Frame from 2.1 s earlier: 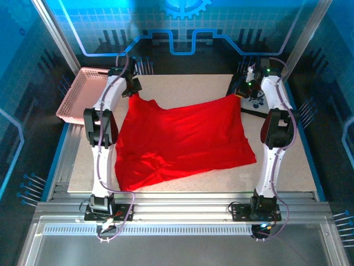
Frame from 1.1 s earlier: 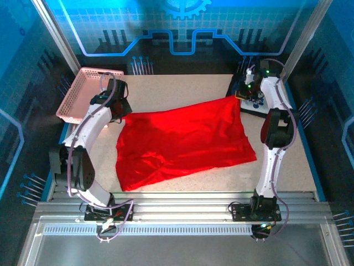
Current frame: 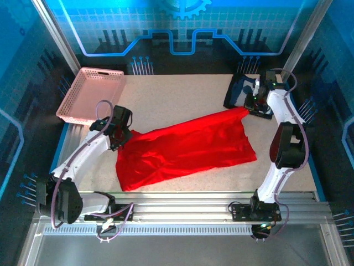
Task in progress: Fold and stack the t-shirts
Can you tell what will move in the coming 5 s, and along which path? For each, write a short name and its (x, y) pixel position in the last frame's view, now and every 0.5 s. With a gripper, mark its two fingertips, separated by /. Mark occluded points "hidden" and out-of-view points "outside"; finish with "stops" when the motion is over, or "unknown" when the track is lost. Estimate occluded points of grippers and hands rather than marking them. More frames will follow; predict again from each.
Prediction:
red t-shirt with bear print: (183, 149) (183, 153) (183, 154) stops
robot's left gripper: (121, 140)/(121, 139) (122, 151)/(123, 151) (124, 160)/(124, 160) (122, 169)/(130, 162) (129, 142)/(143, 132) (132, 148)/(143, 139) (142, 144)/(153, 138) (148, 146)/(156, 143) (152, 147)/(154, 147) (152, 146)/(156, 145) (148, 147)/(156, 145)
robot's right gripper: (248, 108)/(248, 108) (247, 120)/(248, 120) (248, 131)/(248, 131) (245, 132)/(253, 137) (235, 113)/(243, 119) (228, 130)/(232, 132) (231, 134)/(236, 137) (230, 134)/(235, 137) (229, 132)/(234, 134) stops

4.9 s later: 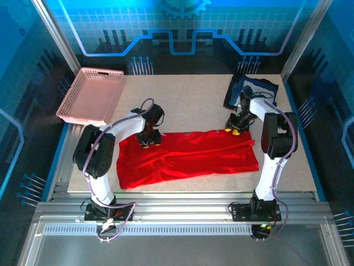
robot's left gripper: (148, 146)/(156, 144) (150, 146)/(153, 145) (155, 145)/(155, 145) (148, 146)/(154, 145) (146, 146)/(154, 145) (151, 145)/(156, 145) (155, 145)/(155, 145) (156, 150)/(156, 150) (158, 168)/(163, 167) (137, 148)/(146, 141) (156, 145)/(161, 142)

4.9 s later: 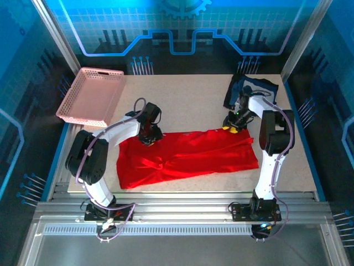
red t-shirt with bear print: (184, 156) (184, 156) (184, 156) (184, 156) (184, 156) (184, 156) (186, 150) (187, 143) (186, 135) (185, 126) (185, 123)
robot's left gripper: (153, 142)/(159, 139) (160, 164)/(165, 162) (149, 174)/(156, 171) (140, 155)/(146, 150) (131, 164)/(139, 157) (127, 148)/(137, 138) (143, 147)/(146, 145) (153, 120)/(156, 118) (165, 97)/(167, 95) (167, 90)/(169, 88) (160, 85)/(167, 72)
robot's right gripper: (224, 129)/(229, 132) (224, 129)/(229, 131) (224, 129)/(229, 131) (224, 129)/(229, 131) (227, 128)/(235, 132) (233, 122)/(245, 126) (221, 143)/(224, 143) (214, 148)/(217, 148) (193, 147)/(196, 148) (171, 147)/(173, 148) (182, 130)/(186, 131)

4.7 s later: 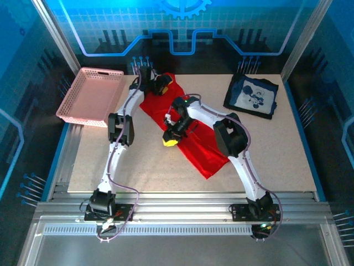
red t-shirt with bear print: (185, 123) (185, 123) (183, 124) (173, 129) (167, 127) (161, 126) (159, 126) (159, 126) (159, 126) (158, 127) (158, 121)
robot's left gripper: (166, 89)/(171, 82) (147, 69)/(158, 57) (130, 114)/(144, 103) (113, 129)/(129, 118) (110, 142)/(127, 131) (119, 168)/(133, 155) (130, 186)/(142, 176) (137, 177)/(145, 170) (142, 176)/(142, 175) (140, 178)/(140, 177) (141, 153)/(142, 153)
robot's right gripper: (165, 145)/(167, 145) (200, 137)/(206, 136) (204, 158)/(211, 157) (176, 168)/(182, 166) (144, 164)/(152, 163) (172, 154)/(185, 153) (178, 171)/(190, 171) (177, 173)/(188, 174) (180, 173)/(181, 173) (184, 175)/(184, 175) (178, 147)/(178, 147)

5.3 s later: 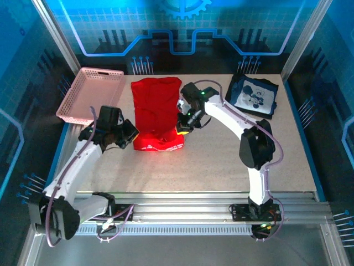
robot's left gripper: (137, 134)/(138, 133) (135, 126)/(135, 126) (135, 117)/(135, 117) (138, 112)/(141, 109) (115, 82)/(125, 68) (143, 129)/(147, 125) (149, 126)/(152, 123) (149, 109)/(152, 106) (130, 102)/(137, 92) (130, 143)/(138, 133) (137, 149)/(143, 139)
robot's right gripper: (179, 133)/(179, 133) (177, 121)/(178, 121) (177, 116)/(178, 116) (172, 108)/(178, 111) (185, 82)/(191, 87) (179, 135)/(179, 135) (171, 121)/(171, 122) (165, 96)/(169, 100) (171, 98)/(180, 104) (181, 134)/(190, 139) (175, 134)/(183, 139)

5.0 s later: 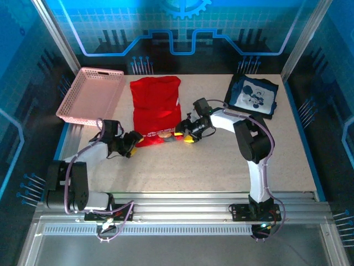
red t-shirt with bear print: (157, 111) (159, 111) (163, 119) (165, 133) (166, 133) (167, 131) stops
robot's left gripper: (136, 149)/(142, 139) (142, 147)/(142, 147) (139, 148)/(139, 148) (138, 169)/(138, 169) (143, 148)/(144, 147) (144, 122)/(144, 121) (143, 120)/(143, 120) (141, 119)/(145, 114) (123, 84)/(134, 70) (121, 126)/(136, 118) (109, 145)/(125, 137)
robot's right gripper: (175, 135)/(184, 140) (178, 135)/(178, 135) (183, 146)/(183, 147) (186, 161)/(186, 161) (186, 141)/(186, 141) (186, 118)/(187, 118) (184, 113)/(184, 113) (178, 104)/(184, 109) (195, 85)/(209, 90) (183, 123)/(198, 123) (177, 127)/(190, 125)

